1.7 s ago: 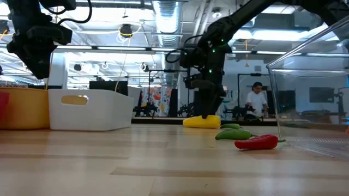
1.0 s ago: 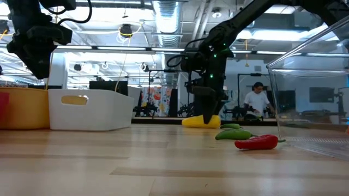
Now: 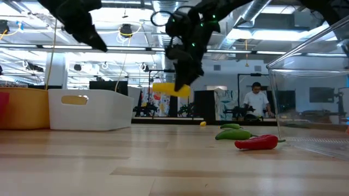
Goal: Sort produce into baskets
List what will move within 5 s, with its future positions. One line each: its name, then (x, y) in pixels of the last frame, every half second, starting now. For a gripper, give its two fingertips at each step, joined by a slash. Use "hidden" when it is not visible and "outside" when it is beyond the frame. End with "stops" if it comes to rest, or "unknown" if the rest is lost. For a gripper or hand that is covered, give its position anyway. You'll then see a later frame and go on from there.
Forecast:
yellow corn cob: (172, 89) (158, 77) (143, 64) (143, 63) (145, 62) (133, 70) (121, 79) (106, 85) (96, 89) hidden hidden
robot's left gripper: (106, 52)/(105, 49) (131, 53)/(128, 55) (140, 63)/(136, 70) (139, 64)/(137, 68) (139, 63)/(138, 67) (133, 67)/(132, 71) (114, 79)/(115, 83) (95, 82)/(97, 86) (86, 87)/(88, 92) stops
robot's right gripper: (177, 92)/(181, 93) (158, 76)/(162, 78) (147, 67)/(150, 69) (144, 65)/(147, 67) (142, 63)/(147, 66) (155, 55)/(158, 59) (174, 57)/(179, 61) (182, 67)/(187, 70) (181, 68)/(188, 72) (189, 79)/(195, 82) (215, 101)/(219, 102)

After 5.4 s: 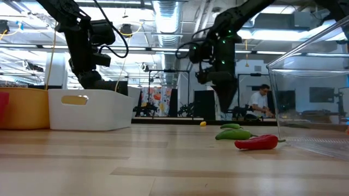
green chili pepper: (231, 127) (231, 127) (230, 127) (216, 117) (182, 103) (143, 94) (109, 87) hidden hidden hidden hidden
robot's right gripper: (223, 111)/(226, 111) (235, 124)/(237, 121) (233, 132)/(234, 130) (226, 126)/(227, 125) (165, 87)/(168, 87) (117, 61)/(120, 62) (107, 83)/(110, 84) (108, 77)/(117, 80) (170, 45)/(173, 53) (217, 73)/(212, 79) (233, 119)/(226, 120)

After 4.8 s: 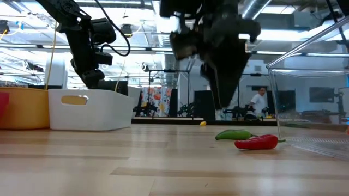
green chili pepper: (234, 134) (234, 134) (235, 135) (189, 107) (144, 78) (107, 56) hidden hidden hidden hidden hidden
robot's right gripper: (226, 103)/(220, 107) (237, 132)/(230, 130) (240, 137)/(236, 135) (214, 112)/(212, 112) (107, 56)/(109, 58) (107, 54)/(111, 58) (121, 47)/(128, 57) (201, 59)/(194, 71) (242, 83)/(226, 93) (251, 108)/(235, 113) (228, 105)/(218, 113)

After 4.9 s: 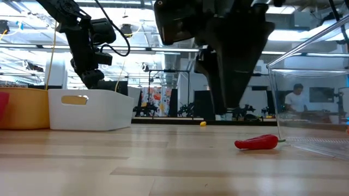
red chili pepper: (258, 143) (258, 143) (258, 143) (258, 143) (257, 142) (209, 112) (110, 60) (108, 57) hidden hidden hidden
robot's left gripper: (91, 89)/(95, 94) (91, 89)/(95, 94) (91, 89)/(95, 94) (91, 89)/(95, 94) (91, 89)/(95, 94) (91, 89)/(95, 94) (91, 88)/(95, 94) (96, 84)/(100, 89) (103, 73)/(107, 78) (107, 75)/(112, 78) (111, 74)/(116, 77)
robot's right gripper: (236, 106)/(224, 113) (249, 121)/(234, 125) (264, 143)/(247, 141) (259, 144)/(246, 142) (255, 143)/(249, 142) (211, 115)/(209, 116) (101, 49)/(102, 50) (106, 52)/(109, 54) (117, 56)/(123, 60) (175, 71)/(182, 73) (198, 92)/(207, 94)

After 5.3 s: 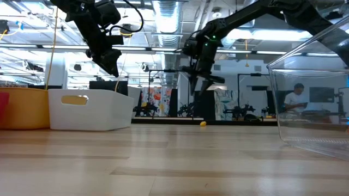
small yellow vegetable: (203, 124) (203, 124) (203, 124) (203, 124) (203, 124) (203, 124) (203, 124) (203, 124) (203, 124) (201, 122) (193, 116)
clear plastic bin: (314, 93) (314, 93) (314, 93) (314, 93) (313, 93) (313, 93) (310, 93) (306, 93) stops
red-orange container: (348, 131) (348, 131) (348, 131) (348, 131) (348, 131) (347, 130) (343, 130) (335, 131) (332, 132) (330, 132) (325, 131)
robot's right gripper: (192, 96)/(201, 98) (194, 97)/(203, 99) (193, 96)/(202, 99) (195, 97)/(205, 100) (198, 104)/(209, 106) (193, 118)/(204, 119) (199, 122)/(208, 123) (199, 121)/(208, 123) (198, 124)/(207, 125) (201, 131)/(207, 132) (192, 116)/(194, 117)

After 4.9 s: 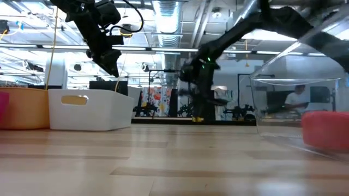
small yellow vegetable: (197, 119) (175, 102) (153, 84) (136, 70) (136, 71) (136, 72) hidden hidden hidden hidden hidden
red-orange container: (326, 131) (322, 131) (319, 132) stops
robot's left gripper: (112, 74)/(117, 77) (124, 73)/(125, 74) (134, 67)/(130, 68) (134, 66)/(130, 66) (131, 67)/(130, 67) (130, 68)/(130, 68) (115, 73)/(115, 74) (98, 82)/(98, 83) (95, 84)/(96, 86) (95, 83)/(97, 86) (112, 69)/(114, 68)
robot's right gripper: (198, 122)/(201, 123) (169, 95)/(172, 97) (144, 73)/(145, 76) (135, 68)/(135, 70) (134, 68)/(135, 70) (132, 67)/(135, 72) (152, 52)/(156, 61) (168, 61)/(171, 67) (162, 85)/(166, 90) (172, 86)/(176, 92) (220, 50)/(223, 56)

